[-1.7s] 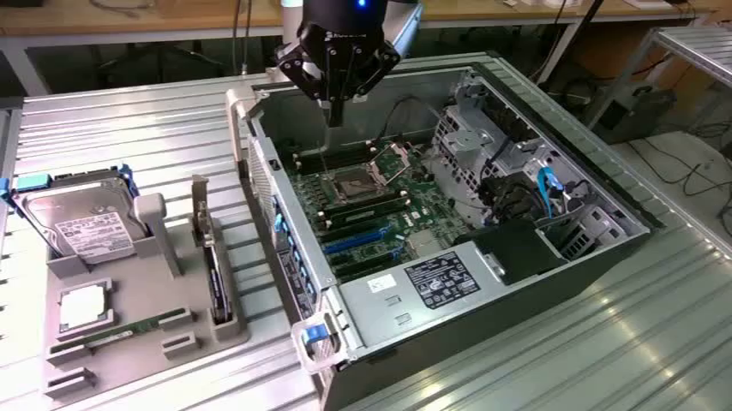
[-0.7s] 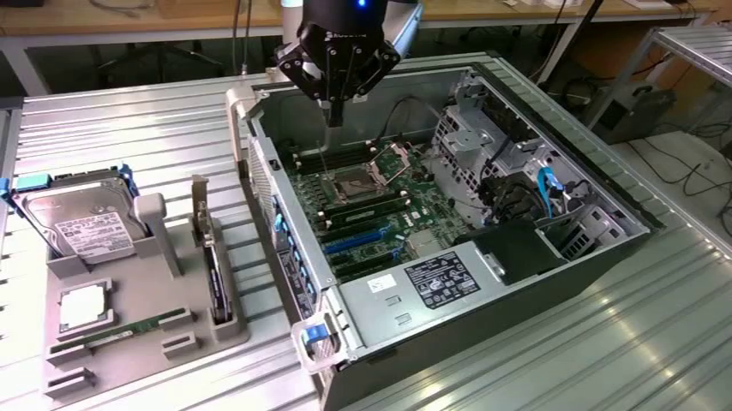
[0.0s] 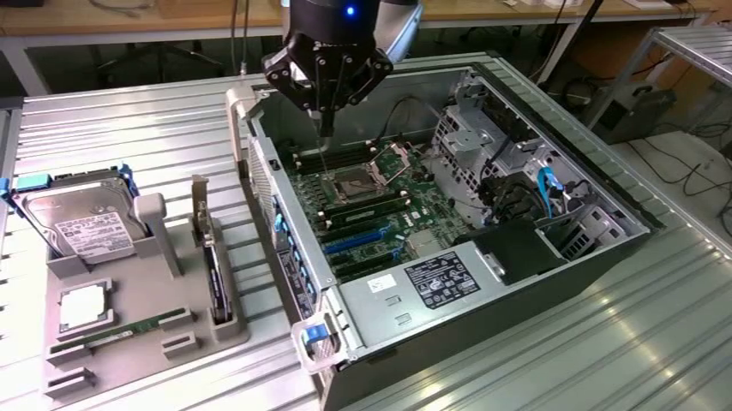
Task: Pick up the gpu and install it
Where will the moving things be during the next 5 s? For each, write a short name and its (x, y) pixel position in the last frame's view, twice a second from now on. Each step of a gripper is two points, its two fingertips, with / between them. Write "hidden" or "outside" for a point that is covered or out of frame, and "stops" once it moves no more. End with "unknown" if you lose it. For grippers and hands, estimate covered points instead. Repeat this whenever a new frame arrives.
gripper: (327, 132)/(327, 132) (317, 141)/(316, 141) (303, 153)/(302, 153) (288, 166)/(287, 166) (245, 183)/(245, 183) (216, 195)/(216, 195) (209, 199)/(208, 199) (209, 199)/(208, 199) (209, 199)/(208, 199) (210, 198)/(207, 199) (226, 195)/(190, 201)

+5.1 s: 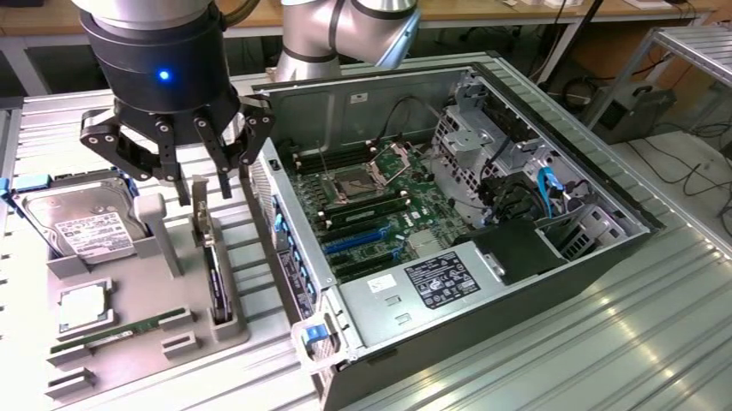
gripper: (226, 195)/(190, 201) (226, 195)/(190, 202) (227, 201)/(192, 208) (229, 209)/(194, 215) (230, 215)/(196, 221) (231, 221)/(198, 227) (229, 229)/(197, 236) (224, 236)/(192, 243) (224, 238)/(192, 245) stops

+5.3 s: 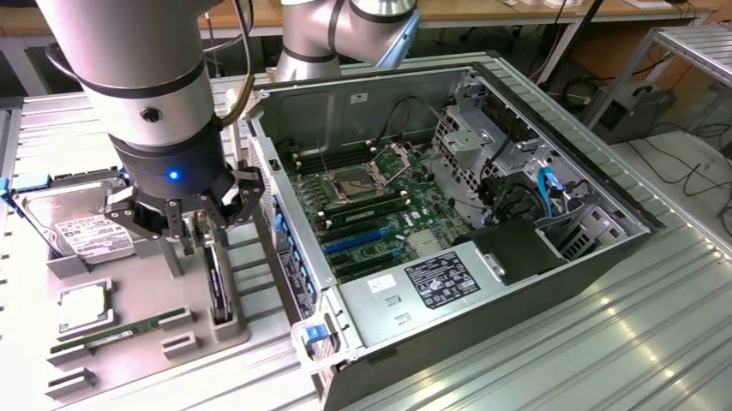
gripper: (225, 244)/(193, 251) (225, 244)/(194, 251) (225, 247)/(194, 254) (226, 251)/(196, 258) (227, 256)/(198, 263) (227, 257)/(198, 264) (228, 257)/(198, 264) (228, 257)/(198, 264) (224, 262)/(196, 268) (218, 265)/(203, 268) (217, 263)/(202, 266)

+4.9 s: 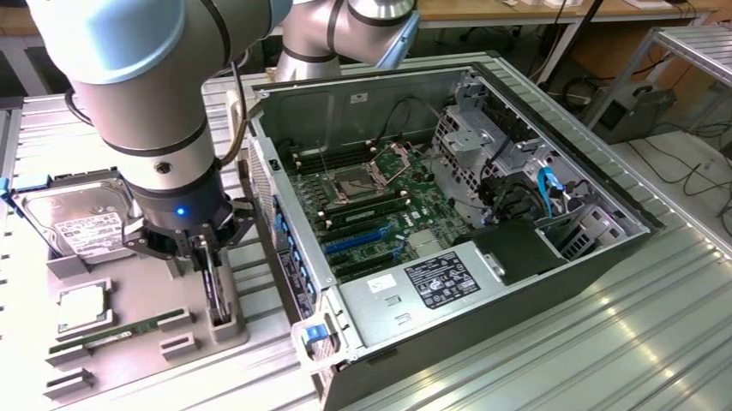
graphics card with metal bracket: (209, 264) (208, 262) (207, 258) (205, 252) (201, 242) (198, 232) (195, 221) (194, 206) (197, 187) (206, 165) (231, 137)
gripper: (217, 263)/(202, 267) (216, 261)/(201, 265) (214, 258)/(200, 261) (212, 251)/(197, 255) (209, 241)/(194, 246) (206, 229)/(190, 233) (203, 216)/(187, 220) (203, 201)/(186, 205) (206, 186)/(188, 190) (213, 164)/(195, 168) (230, 138)/(210, 142)

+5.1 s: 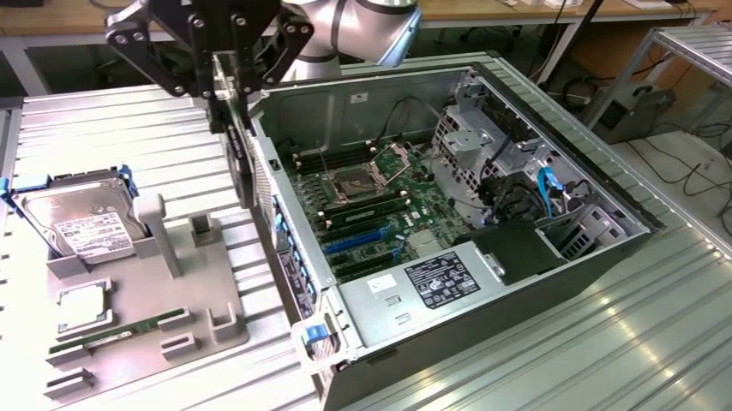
graphics card with metal bracket: (236, 131) (261, 133) (286, 134) (312, 136) (339, 138) (356, 142) (360, 150) (363, 157) (372, 160) (382, 161) (392, 162)
gripper: (236, 130)/(216, 133) (259, 122)/(240, 124) (287, 118)/(269, 120) (319, 118)/(302, 120) (343, 121)/(327, 124) (360, 126)/(346, 129) (364, 134)/(350, 137) (365, 142)/(352, 144) (366, 149)/(353, 151) (374, 152)/(361, 155) (393, 152)/(381, 154)

